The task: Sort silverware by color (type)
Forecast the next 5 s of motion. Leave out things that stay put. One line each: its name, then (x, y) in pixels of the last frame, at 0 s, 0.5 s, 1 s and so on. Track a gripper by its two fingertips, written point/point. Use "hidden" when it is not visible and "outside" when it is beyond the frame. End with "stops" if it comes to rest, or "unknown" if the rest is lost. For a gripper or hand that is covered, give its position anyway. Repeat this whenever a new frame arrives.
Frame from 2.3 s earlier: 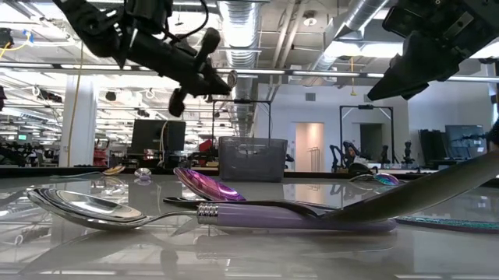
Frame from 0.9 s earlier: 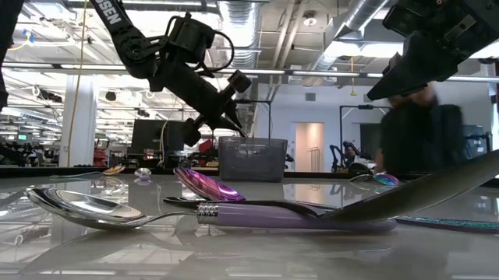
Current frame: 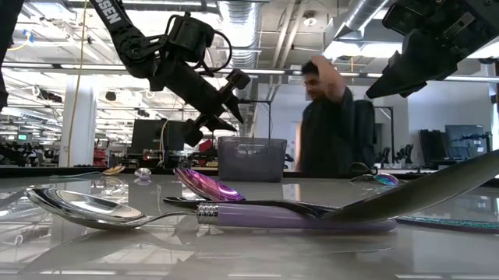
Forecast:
robot's left gripper: (237, 127)/(242, 121) (240, 121)/(245, 115) (238, 115)/(243, 110) (217, 93)/(222, 90) (199, 76)/(204, 74) (180, 89)/(185, 88) (168, 75)/(171, 71) (167, 44)/(167, 37) (164, 34)/(162, 27) (152, 43)/(150, 37) (150, 41)/(148, 35)
robot's right gripper: (370, 92)/(367, 95) (370, 93)/(367, 95) (370, 93)/(367, 96) (333, 51)/(332, 55) (313, 55)/(312, 59) (291, 61)/(291, 65) (279, 47)/(280, 51) (331, 91)/(331, 94) (386, 127)/(386, 127) (387, 138)/(388, 137) (389, 160)/(390, 158)

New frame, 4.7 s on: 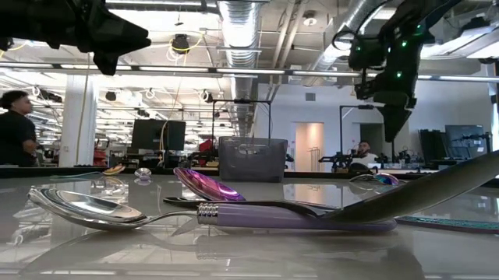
silver spoon with cream handle: (384, 181) (384, 181) (384, 181) (383, 177) (376, 156) (345, 94) (308, 75) (251, 75) (243, 103) (242, 109) hidden
robot's left gripper: (150, 40)/(148, 33) (150, 43)/(148, 37) (150, 46)/(148, 39) (150, 47)/(148, 41) (149, 49)/(148, 42) (148, 60)/(148, 54) (144, 80)/(143, 76) stops
robot's right gripper: (389, 142)/(390, 141) (395, 166)/(394, 161) (404, 183)/(401, 178) (402, 183)/(402, 183) (394, 156)/(394, 156) (352, 102)/(352, 102) (317, 67)/(317, 67) (254, 81)/(254, 81) (244, 113)/(244, 113) (246, 116)/(246, 117) (245, 116)/(246, 118)

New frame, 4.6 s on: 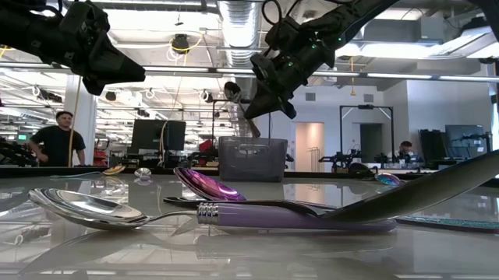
robot's left gripper: (145, 75)/(145, 71) (145, 77)/(144, 72) (143, 80)/(143, 76) (152, 88)/(155, 85) (182, 133)/(182, 133) (203, 157)/(203, 157) (216, 142)/(216, 142) (207, 121)/(207, 121) (184, 86)/(184, 86) (176, 80)/(176, 80) (177, 79)/(177, 79)
robot's right gripper: (245, 116)/(245, 116) (245, 117)/(247, 119) (249, 121)/(251, 123) (261, 102)/(262, 104) (315, 35)/(315, 35) (351, 43)/(350, 44) (353, 37)/(353, 38) (357, 54)/(357, 54) (381, 122)/(381, 122) (393, 148)/(393, 148) (393, 170)/(395, 169)

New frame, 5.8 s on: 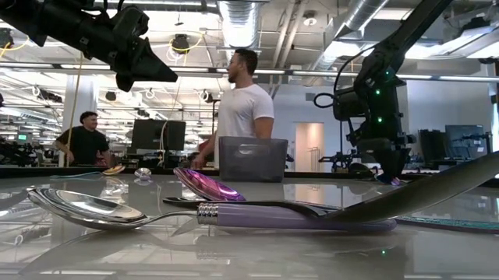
slender metal spoon: (405, 181) (409, 177) (434, 158) (379, 137) (325, 115) (271, 94) (251, 122) (243, 134) (242, 136) hidden hidden
robot's right gripper: (398, 183)/(403, 181) (423, 173)/(423, 173) (459, 148)/(459, 148) (447, 133)/(447, 132) (354, 113)/(353, 113) (275, 98)/(275, 97) (256, 121)/(256, 121) (250, 131)/(249, 129) (251, 133)/(247, 129) (265, 108)/(261, 101) (386, 116)/(387, 118)

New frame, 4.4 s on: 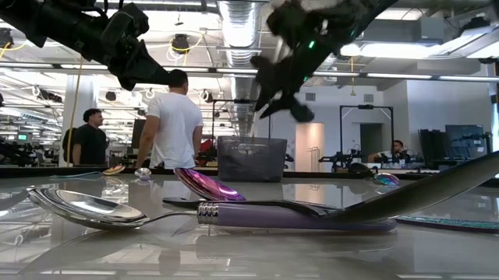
iridescent purple spoon: (312, 205) (312, 205) (312, 205) (312, 205) (312, 205) (310, 205) (308, 205) (303, 94) (296, 8) (240, 4) (219, 2)
large silver spoon: (359, 204) (359, 204) (359, 204) (359, 204) (359, 204) (353, 204) (346, 204) stops
robot's left gripper: (176, 80)/(176, 80) (176, 79)/(176, 79) (172, 87)/(172, 87) (168, 83)/(168, 83) (152, 76)/(152, 76) (147, 73)/(147, 73) (149, 75)/(149, 75) (149, 76)/(149, 76) (148, 68)/(148, 68) (139, 22)/(124, 7) outside
robot's right gripper: (260, 119)/(255, 112) (371, 108)/(370, 110) (378, 110)/(380, 116) (348, 35)/(343, 56) (293, 148)/(299, 153) (301, 217)/(307, 212) (314, 240)/(314, 238) (289, 94)/(290, 94) (288, 6)/(289, 6) outside outside

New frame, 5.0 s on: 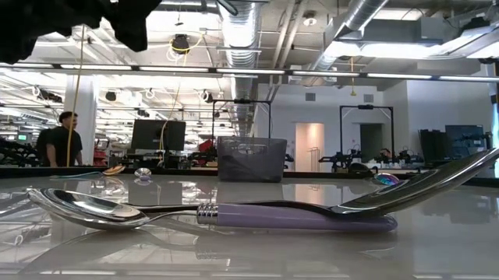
iridescent purple spoon: (219, 2) (213, 2) (208, 2) (204, 2) hidden hidden hidden hidden hidden hidden hidden
robot's left gripper: outside outside outside outside outside outside outside outside outside (69, 46)/(58, 37) (82, 78)/(82, 78)
robot's right gripper: outside outside outside outside (198, 23)/(211, 41) (187, 68)/(201, 78) (181, 73)/(196, 80) (178, 70)/(193, 79) (104, 10)/(128, 39) outside outside

